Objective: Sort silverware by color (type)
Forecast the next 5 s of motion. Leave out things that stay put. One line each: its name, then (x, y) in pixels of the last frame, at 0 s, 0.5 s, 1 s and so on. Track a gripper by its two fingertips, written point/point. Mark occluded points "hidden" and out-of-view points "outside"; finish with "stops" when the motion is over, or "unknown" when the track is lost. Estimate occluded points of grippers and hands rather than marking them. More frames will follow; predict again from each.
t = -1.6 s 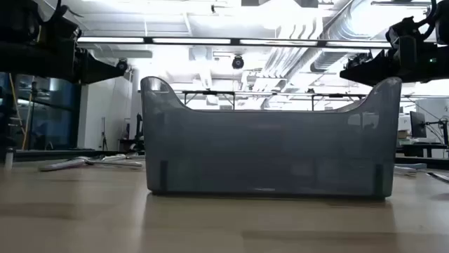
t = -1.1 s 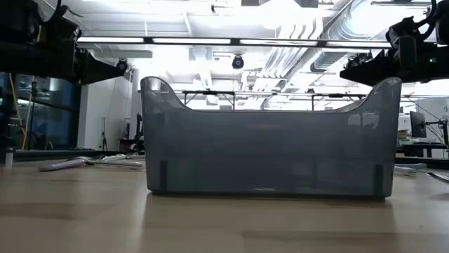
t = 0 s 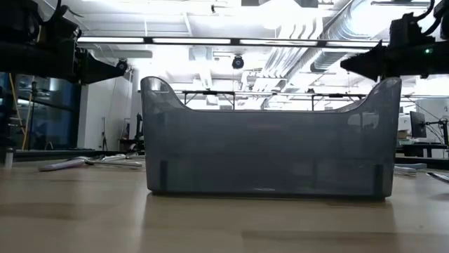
robot's right gripper: (341, 63)/(341, 63) (339, 74)/(339, 74) (338, 111)/(338, 111) (337, 137)/(343, 136) (339, 150)/(342, 148) (347, 158)/(348, 157) (344, 159)/(345, 158) (340, 159)/(340, 158) (342, 164)/(341, 163) (338, 159)/(338, 159) (327, 119)/(327, 119)

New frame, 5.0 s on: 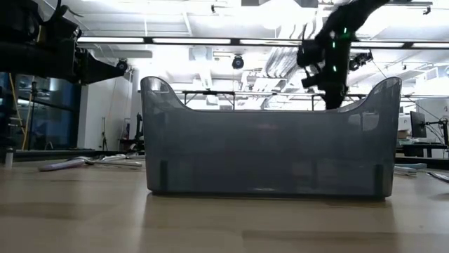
robot's right gripper: (327, 119)/(327, 119) (268, 106)/(268, 107) (245, 124)/(246, 125) (243, 157)/(243, 157) (232, 144)/(232, 144) (215, 102)/(215, 102) (289, 67)/(289, 67) (298, 77)/(298, 77) (293, 86)/(293, 86) (293, 88)/(293, 88) (305, 83)/(305, 83)

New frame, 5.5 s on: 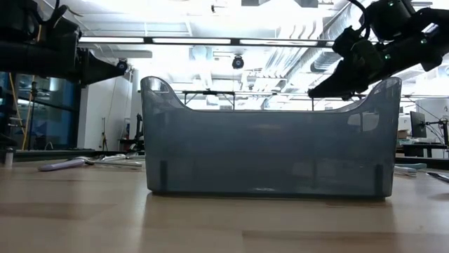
grey-handled spoon: (114, 163) (114, 163) (114, 163) (114, 163) (115, 163) (116, 163) (141, 131) (172, 91) (203, 51) (240, 71) (277, 90)
purple-handled spoon: (67, 164) (67, 164) (67, 164) (66, 165) (61, 165) stops
robot's left gripper: (124, 72)/(124, 72) (129, 70)/(129, 70) (147, 97)/(147, 97) (134, 135)/(132, 133) (121, 163)/(115, 162) (120, 168)/(119, 168) (130, 149)/(129, 149) (159, 78)/(159, 78) (239, 56)/(239, 55) (290, 76)/(290, 75) (301, 97)/(301, 96)
robot's right gripper: (308, 94)/(308, 94) (297, 72)/(297, 72) (295, 90)/(295, 90) (296, 90)/(296, 90) (295, 86)/(295, 86) (294, 85)/(294, 85) (294, 84)/(294, 84) (295, 87)/(295, 87) (301, 103)/(301, 103) (310, 117)/(310, 117) (308, 118)/(308, 118)

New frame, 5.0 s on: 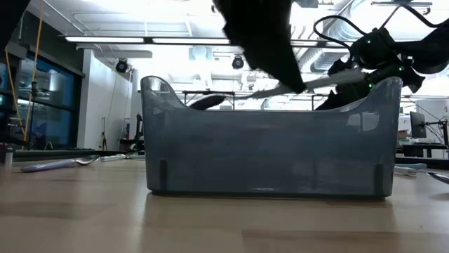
translucent grey plastic bin: (270, 146) (260, 146) (250, 146) (243, 146) (229, 147) stops
grey-handled spoon: (277, 90) (265, 126) (252, 163) (243, 176) (229, 169) stops
robot's left gripper: (301, 97)/(301, 96) (276, 156)/(276, 156) (273, 166)/(272, 167) (233, 119)/(233, 119) (227, 121)/(227, 121) (230, 143)/(230, 143) (232, 137)/(232, 137) (235, 92)/(235, 92) (241, 126)/(241, 126) (242, 114)/(242, 114) (208, 87)/(208, 87)
robot's right gripper: (308, 118)/(308, 118) (307, 118)/(307, 118) (307, 118)/(307, 118) (307, 118)/(307, 118) (307, 118)/(307, 118) (304, 114)/(304, 114) (304, 114)/(304, 114) (298, 111)/(298, 111) (292, 111)/(292, 111) stops

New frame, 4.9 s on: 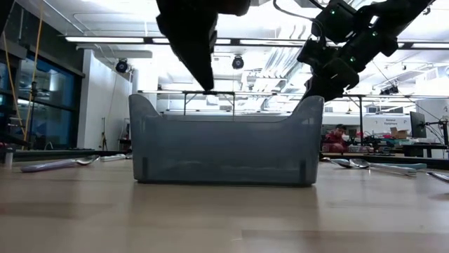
robot's left gripper: (210, 90)/(210, 90) (224, 97)/(224, 97) (199, 73)/(199, 73) (163, 84)/(163, 84) (126, 81)/(126, 81) (80, 83)/(74, 78) (17, 147)/outside outside outside outside outside
robot's right gripper: (294, 113)/(294, 113) (294, 113)/(294, 113) (286, 98)/(286, 98) (274, 90)/(274, 90) (277, 91)/(277, 91) (290, 110)/(290, 110) (290, 106)/(290, 106) (290, 105)/(290, 105) (290, 105)/(290, 105) (293, 107)/(293, 107) (295, 109)/(295, 109)

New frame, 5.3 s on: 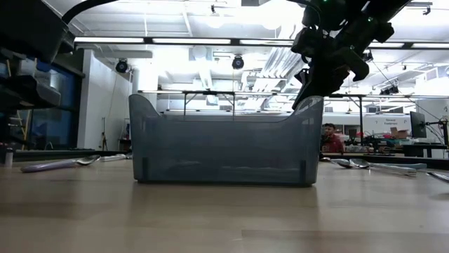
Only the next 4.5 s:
grey-handled fork: hidden hidden hidden hidden hidden hidden (53, 100) (156, 90) (195, 82) (213, 76)
robot's left gripper: outside outside outside outside outside outside (63, 113)/(55, 112) (191, 83)/(190, 82) (213, 72)/(213, 71) (222, 59)/(223, 59)
robot's right gripper: (295, 109)/(295, 109) (296, 109)/(296, 109) (296, 109)/(296, 109) (296, 109)/(296, 109) (296, 109)/(296, 109) (296, 110)/(296, 110) (296, 110)/(296, 110) (292, 108)/(292, 108) (273, 88)/(273, 88) (268, 82)/(268, 82)

